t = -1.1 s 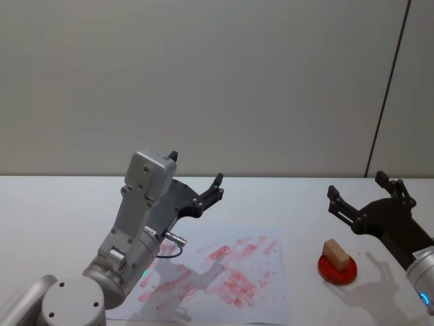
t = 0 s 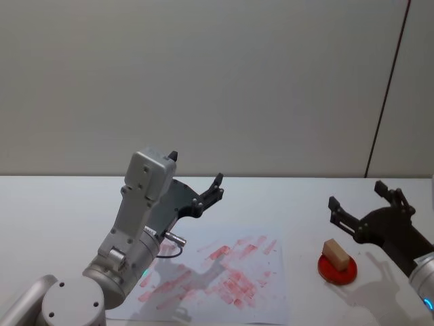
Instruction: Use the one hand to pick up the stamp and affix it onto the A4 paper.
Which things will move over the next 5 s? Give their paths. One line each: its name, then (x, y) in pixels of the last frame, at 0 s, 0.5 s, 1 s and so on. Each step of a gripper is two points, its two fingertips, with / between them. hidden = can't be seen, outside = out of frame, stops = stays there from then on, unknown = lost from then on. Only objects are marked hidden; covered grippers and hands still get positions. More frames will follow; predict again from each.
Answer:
wooden block stamp: (336, 255) (336, 255) (336, 255) (336, 255) (336, 255) (335, 253) (323, 248) (295, 239) (274, 242) (264, 250) (261, 255)
right gripper: (332, 199)/(378, 183) (331, 227)/(373, 209) (326, 246)/(365, 227) (323, 254)/(358, 237) (322, 259)/(352, 244) (326, 254)/(345, 244) (317, 248)/(329, 241) (290, 240)/(302, 233) (268, 242)/(280, 234) (259, 250)/(270, 242) (255, 255)/(267, 247)

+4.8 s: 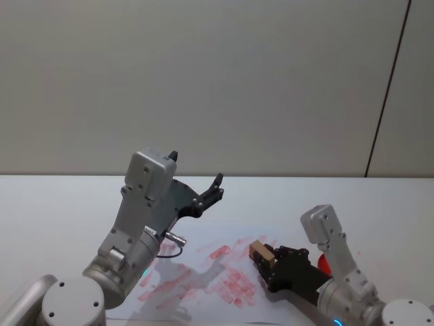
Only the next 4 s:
wooden block stamp: (262, 255) (260, 256) (262, 248) (286, 208) (316, 211) (330, 230) (335, 242) (337, 253) (336, 256)
right gripper: (256, 254)/(267, 247) (254, 255)/(266, 247) (257, 248)/(269, 240) (281, 209)/(293, 201) (311, 211)/(323, 203) (325, 230)/(338, 223) (329, 242)/(342, 235) (329, 252)/(344, 244) (323, 255)/(346, 242)

